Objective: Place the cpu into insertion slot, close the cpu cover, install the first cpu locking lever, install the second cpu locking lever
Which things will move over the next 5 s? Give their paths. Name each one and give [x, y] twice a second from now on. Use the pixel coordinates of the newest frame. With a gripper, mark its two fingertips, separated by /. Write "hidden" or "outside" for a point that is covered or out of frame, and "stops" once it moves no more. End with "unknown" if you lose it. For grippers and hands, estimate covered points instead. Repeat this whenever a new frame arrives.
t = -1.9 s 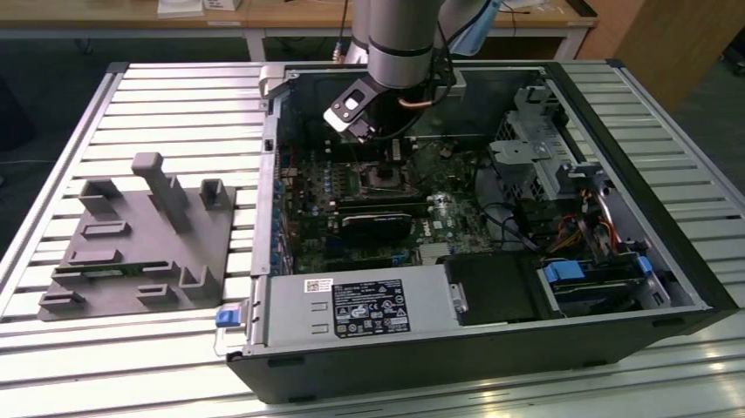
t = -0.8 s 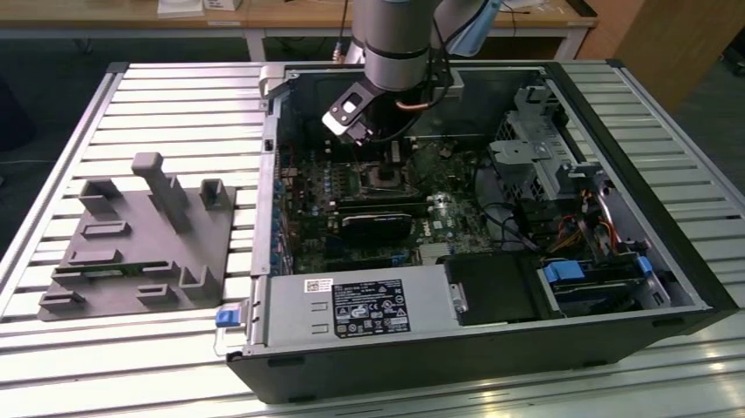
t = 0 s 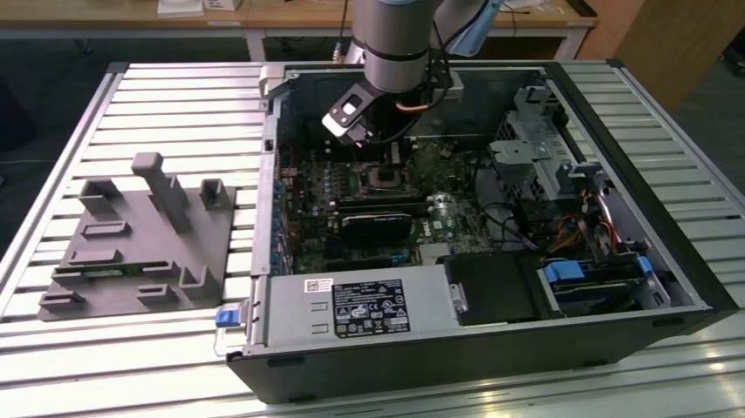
gripper: [387, 184]/[387, 184] [387, 184]/[387, 183] [388, 179]/[388, 178] [389, 171]/[389, 171] [390, 164]/[390, 164] [390, 162]/[390, 162] stops

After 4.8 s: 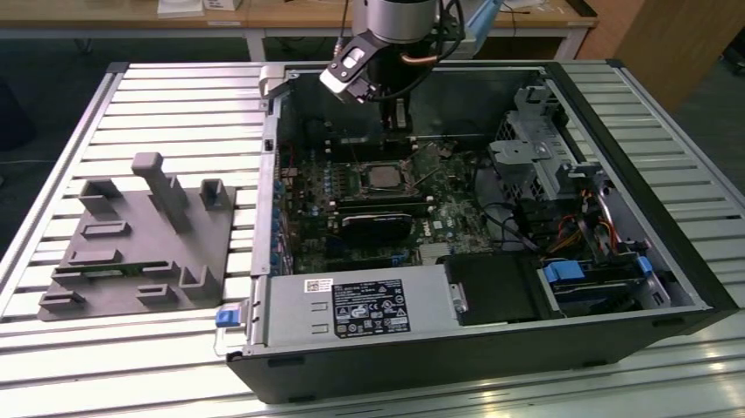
gripper: [391, 157]/[391, 157] [392, 157]/[392, 157] [395, 157]/[395, 157] [399, 157]/[399, 157] [403, 157]/[403, 156] [408, 156]/[408, 156] [413, 156]/[413, 156] [418, 155]/[418, 155] [424, 155]/[424, 155] [430, 155]/[430, 155] [437, 154]/[437, 154]

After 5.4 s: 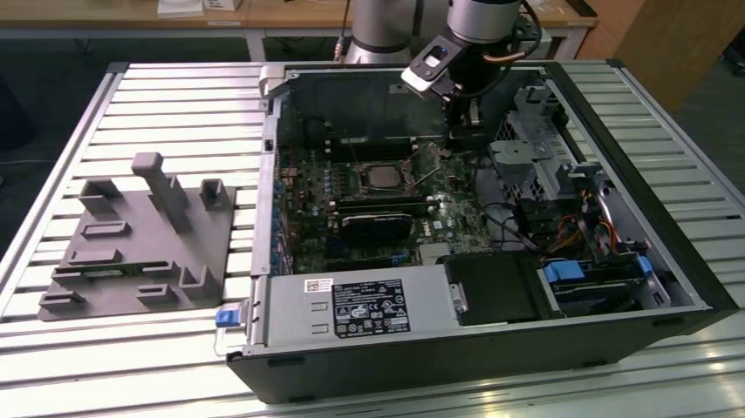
gripper: [449, 154]/[449, 153] [449, 154]/[449, 153] [449, 154]/[449, 154] [449, 157]/[449, 157] [448, 160]/[448, 160] [448, 163]/[448, 163] [448, 165]/[448, 165] [448, 165]/[448, 165] [446, 165]/[446, 165] [441, 166]/[441, 165] [434, 166]/[434, 166]

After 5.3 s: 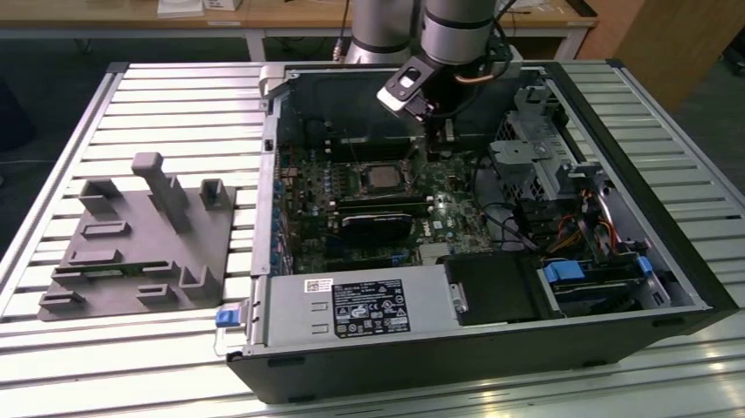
metal cpu locking lever: [417, 173] [414, 173] [411, 172] [408, 172] [405, 172] [401, 173] [397, 174] stops
gripper: [431, 166]/[431, 166] [426, 166]/[425, 166] [420, 167]/[420, 167] [414, 167]/[414, 167] [408, 168]/[408, 167] [401, 168]/[401, 168] [395, 169]/[395, 169] [390, 171]/[390, 170] stops

